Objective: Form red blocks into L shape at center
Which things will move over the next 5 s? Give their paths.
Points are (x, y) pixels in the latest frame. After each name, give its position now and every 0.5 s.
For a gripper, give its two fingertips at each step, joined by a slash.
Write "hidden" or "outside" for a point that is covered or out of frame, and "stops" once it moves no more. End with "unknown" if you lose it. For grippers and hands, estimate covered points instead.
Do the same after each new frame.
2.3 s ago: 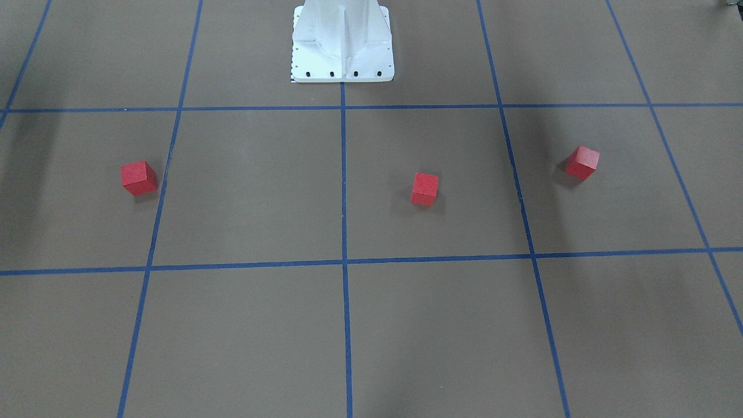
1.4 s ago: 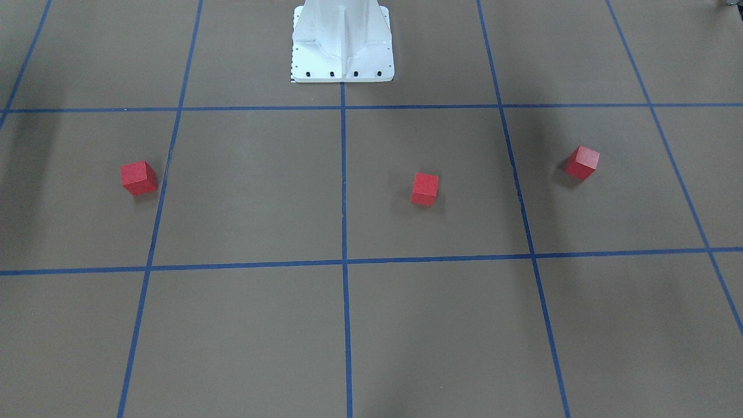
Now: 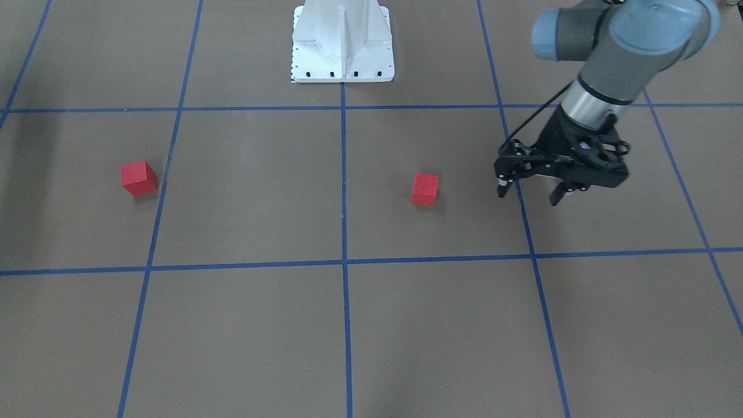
red block: (425, 189) (425, 189) (425, 189) (425, 189) (422, 189) (418, 190) (393, 203) (362, 237) (351, 236) stops
robot's left gripper: (554, 203)/(506, 195) (460, 188)/(417, 180) (450, 191)/(409, 184) (450, 195)/(410, 189) (441, 194)/(403, 187) (431, 193)/(407, 189) (399, 206)/(375, 204) (372, 239)/(347, 239) (361, 238)/(336, 237) (360, 234)/(336, 234) (359, 232)/(334, 231)

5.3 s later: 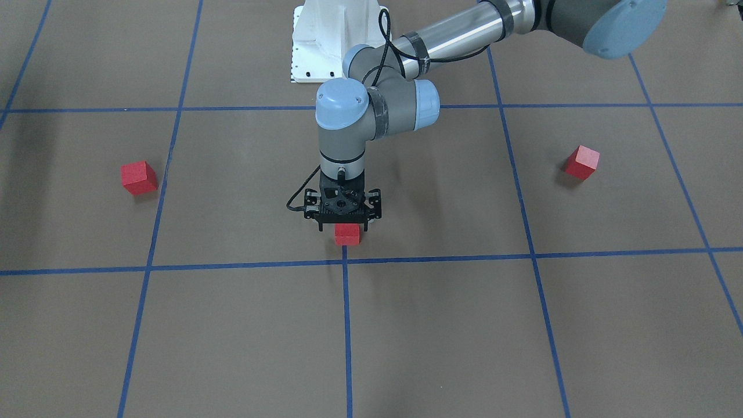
robot's left gripper: (363, 229)/(325, 229) (379, 234)/(334, 234) (442, 231)/(397, 230) (491, 223)/(445, 222) (494, 224)/(448, 222) stops
robot's right gripper: outside outside (25, 167)/outside (131, 174)/(85, 187) (153, 169)/(110, 181) (154, 163)/(113, 174) (159, 160)/(119, 171) (156, 164)/(128, 171) (155, 164)/(125, 172) (155, 170)/(124, 178) (150, 176)/(126, 183)

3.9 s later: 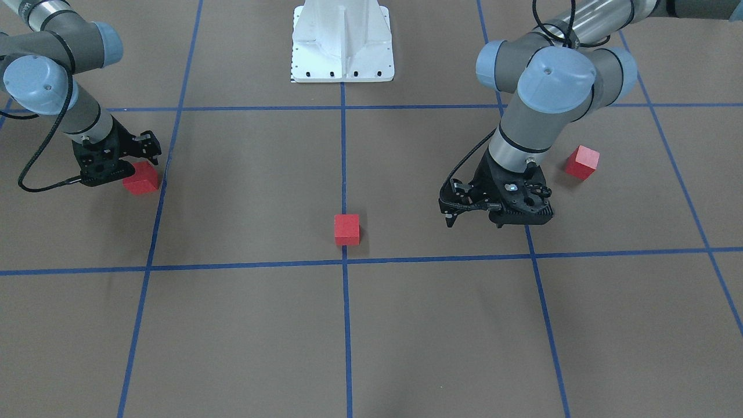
red block: (141, 178) (137, 178) (134, 179) (155, 179) (236, 179) (317, 179) (350, 185) (348, 196) (345, 207) stops
robot's left gripper: (495, 225)/(450, 223) (496, 225)/(451, 224) (496, 225)/(451, 224) (513, 227)/(468, 225) (591, 223)/(544, 219) (611, 219)/(566, 214) stops
robot's right gripper: (156, 164)/(125, 172) (155, 169)/(124, 177) (152, 176)/(126, 182) (160, 175)/(135, 182) (264, 161)/(238, 168) (351, 165)/(326, 168) (364, 185)/(340, 188) (357, 194)/(333, 196) (355, 203)/(332, 205) stops

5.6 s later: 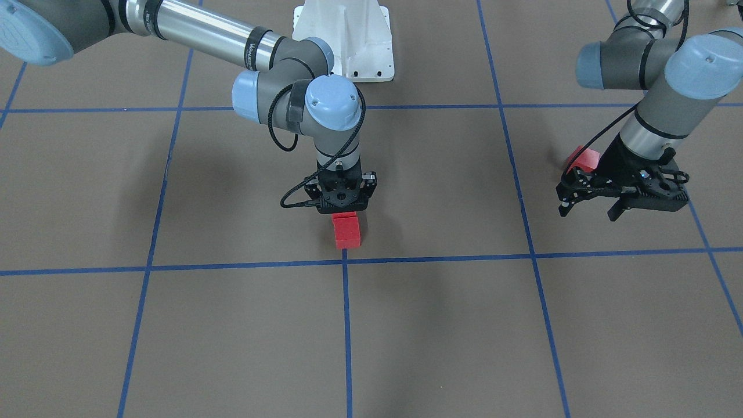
robot's left gripper: (608, 218)/(562, 213) (607, 218)/(561, 214) (606, 219)/(561, 214) (607, 218)/(561, 214) (631, 191)/(587, 188) (645, 171)/(604, 167) (607, 170)/(567, 161) (609, 166)/(570, 155) (611, 167)/(572, 156) (605, 170)/(567, 159) (601, 172)/(564, 161)
robot's right gripper: (354, 208)/(331, 210) (355, 211)/(331, 213) (357, 212)/(325, 215) (360, 213)/(320, 217) (329, 217)/(284, 221) (272, 209)/(226, 213) (262, 208)/(216, 213) stops

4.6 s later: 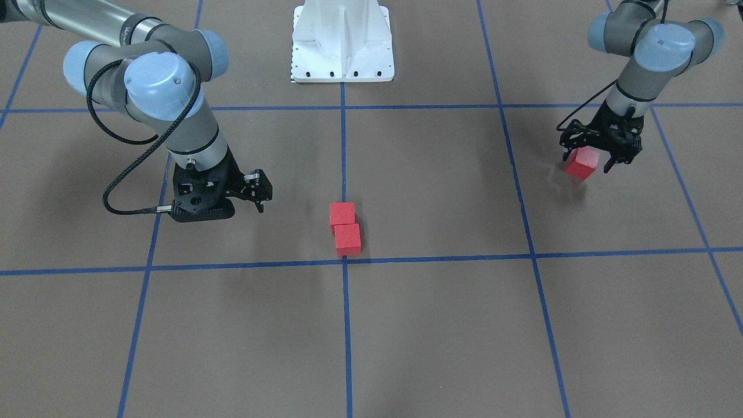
red block: (582, 163) (581, 162) (581, 162) (580, 162) (522, 189) (467, 215) (440, 224) (412, 233) (397, 240) (389, 246) (383, 244)
robot's left gripper: (603, 171)/(565, 160) (600, 172)/(564, 162) (585, 168)/(564, 162) (578, 183)/(556, 183) (540, 200)/(525, 213) (474, 207)/(469, 226) (418, 213)/(415, 234) (413, 223)/(413, 245) (400, 236)/(402, 259) (392, 234)/(394, 256) (382, 225)/(384, 247)
robot's right gripper: (259, 211)/(213, 215) (259, 211)/(213, 215) (258, 211)/(212, 215) (240, 215)/(192, 219) (205, 221)/(155, 229) (179, 212)/(129, 224) (166, 210)/(115, 222) stops

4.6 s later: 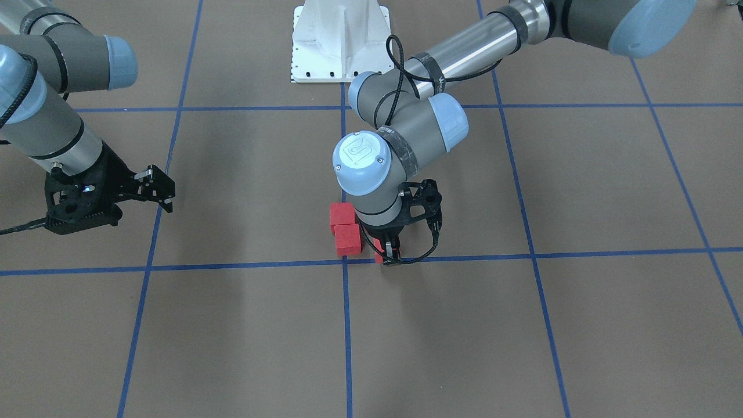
red block: (387, 247) (382, 243) (377, 239) (374, 236) stops
robot's left gripper: (390, 232)/(392, 255) (381, 224)/(383, 246) (381, 223)/(382, 245) (380, 223)/(381, 245) (379, 223)/(380, 245) (378, 223)/(379, 245) (377, 222)/(377, 244) (376, 222)/(377, 244) (374, 218)/(375, 248) (374, 219)/(375, 248) (379, 215)/(381, 245)

